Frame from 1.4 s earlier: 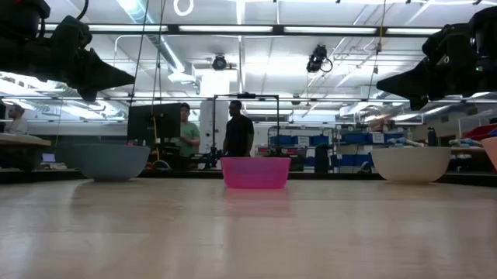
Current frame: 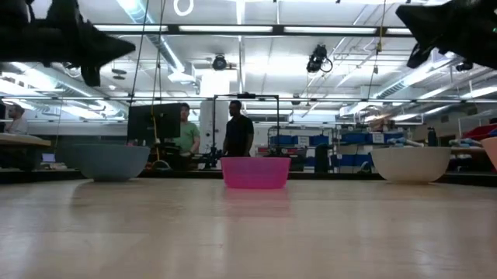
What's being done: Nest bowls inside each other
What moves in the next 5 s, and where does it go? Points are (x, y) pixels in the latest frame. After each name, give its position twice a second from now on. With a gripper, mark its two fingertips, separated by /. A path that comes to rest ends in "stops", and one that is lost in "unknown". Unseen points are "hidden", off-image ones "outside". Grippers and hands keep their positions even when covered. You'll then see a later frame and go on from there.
orange bowl: (494, 155) (494, 155) (494, 155) (494, 155) (494, 155) (494, 155) (494, 155) (494, 155) (489, 157) (414, 160) (331, 163)
robot's left gripper: (135, 47)/(135, 46) (125, 12)/(124, 10) (130, 48)/(129, 45) (119, 43)/(118, 41) (132, 60)/(131, 57) (141, 61)/(140, 59) (141, 63)/(140, 60) (139, 61)/(138, 59) (134, 58)/(133, 55) (131, 56)/(130, 53) (127, 53)/(125, 50)
robot's right gripper: outside outside (374, 65)/(374, 65) (431, 47)/(431, 47) (406, 40)/(406, 40) (479, 73)/(479, 74) outside outside outside (399, 151)/(399, 151) (259, 139)/(259, 139)

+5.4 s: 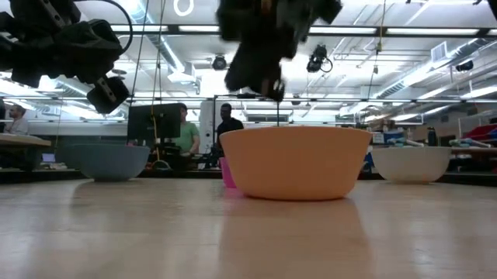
orange bowl: (295, 163) (295, 163) (295, 163) (295, 163) (295, 163) (295, 163) (294, 163) (294, 163) (235, 162) (56, 159) (47, 159)
light green bowl: hidden hidden hidden hidden hidden (453, 164) (451, 164) (432, 138) (367, 94) (269, 100) (268, 69)
robot's left gripper: (121, 50)/(119, 47) (114, 47)/(113, 44) (94, 36)/(91, 32) (89, 31)/(86, 28) (89, 31)/(87, 27) (81, 27)/(79, 24) (76, 26)/(74, 22) (76, 26)/(73, 22) (77, 25)/(75, 22) (77, 25)/(74, 22) (40, 82)/(39, 78)
robot's right gripper: (229, 63)/(230, 65) outside outside outside (482, 185)/(482, 185) (402, 108)/(403, 109) (458, 104)/(478, 116) (441, 108)/(442, 109) (318, 50)/(318, 50) (218, 29)/(218, 29) (227, 6)/(227, 6)

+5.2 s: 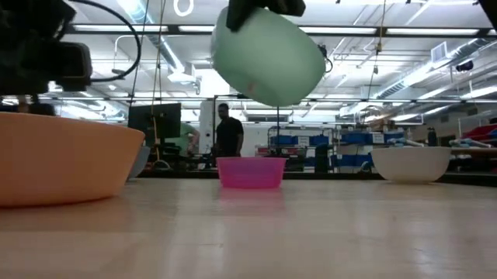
orange bowl: (43, 159) (49, 158) (89, 154) (138, 150) (138, 150) (240, 156) (291, 160) (308, 161) stops
light green bowl: (268, 57) (271, 48) (266, 28) (260, 4) (219, 23) (253, 82) (290, 108) (308, 123) (308, 133) stops
robot's left gripper: outside outside (78, 58)/(77, 52) (193, 45)/(192, 41) (189, 42)/(188, 39) (174, 11)/(173, 8) (171, 11)/(170, 8) (143, 19)/(142, 16) (79, 6)/(78, 2) outside outside
robot's right gripper: (234, 8)/(234, 8) (241, 8)/(241, 8) outside outside outside outside (280, 77)/(282, 79) outside outside/(253, 5) outside/(223, 1) outside

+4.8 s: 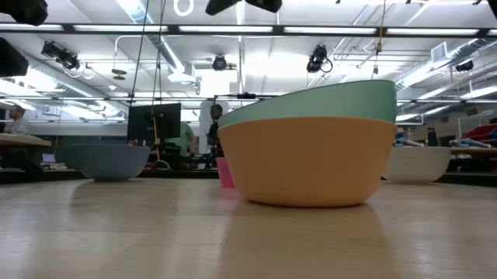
light green bowl: (308, 133) (308, 133) (308, 133) (308, 133) (308, 133) (308, 133) (308, 133) (311, 119) stops
dark green bowl: hidden hidden hidden hidden (39, 97) (189, 12) (267, 53) (311, 113) stops
robot's left gripper: outside outside outside outside (39, 120)/(39, 120) (211, 43)/(210, 42) (268, 84)/(268, 82) (225, 76)/(226, 70) (146, 105)/(144, 108) (111, 134)/(107, 139) (98, 153)/(94, 157)

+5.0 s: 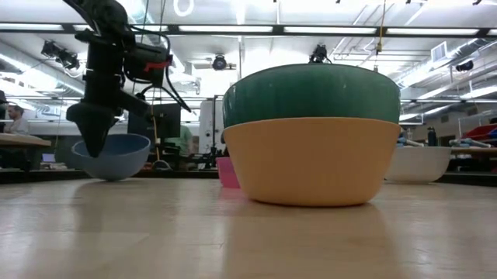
orange bowl: (311, 161) (311, 161) (311, 161) (311, 161) (311, 161) (300, 161) (280, 161) stops
light green bowl: (311, 119) (311, 119) (311, 119) (311, 119) (311, 119) (300, 120) (280, 122) stops
dark green bowl: (311, 113) (311, 113) (311, 113) (311, 113) (311, 113) (300, 115) (280, 118) stops
blue-grey bowl: (111, 157) (117, 162) (137, 140) (167, 101) (230, 52) (271, 57) (270, 93) (271, 102) stops
robot's left gripper: (98, 153)/(94, 157) (111, 148)/(108, 152) (111, 164)/(110, 164) (167, 92)/(167, 92) (205, 28)/(205, 28) (243, 21)/(243, 21) (248, 8)/outside outside outside outside outside
robot's right gripper: outside outside outside outside outside outside outside (409, 77)/(417, 78) (413, 120)/(424, 120) (410, 138)/(423, 139) (405, 153)/(406, 153)

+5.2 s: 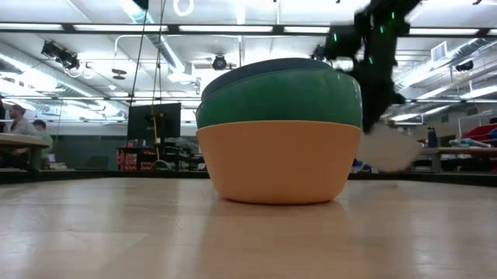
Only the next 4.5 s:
orange bowl: (279, 161) (279, 161) (275, 161) (286, 161) (294, 160) stops
light green bowl: (280, 122) (280, 122) (275, 119) (286, 128) (294, 135) stops
dark green bowl: (280, 118) (280, 118) (276, 112) (289, 118) (301, 123) stops
blue-grey bowl: (271, 102) (271, 102) (277, 94) (292, 97) (304, 99) stops
cream bowl: (384, 147) (314, 62) (287, 51) (301, 48) (312, 45) stops
translucent pink bowl: hidden hidden hidden hidden (251, 172) (251, 172) (251, 172) hidden (235, 132) (237, 40)
robot's left gripper: (147, 12)/(147, 6) (154, 69)/(156, 72) (159, 84)/(162, 86) (169, 105)/(171, 101) (181, 113)/(184, 108) (203, 134)/(202, 127) (232, 128)/(223, 133) (227, 171)/(214, 179) (222, 155)/(222, 156) (222, 17)/(222, 17)
robot's right gripper: (371, 125)/(371, 125) (304, 19)/(304, 19) outside outside outside outside outside outside outside outside

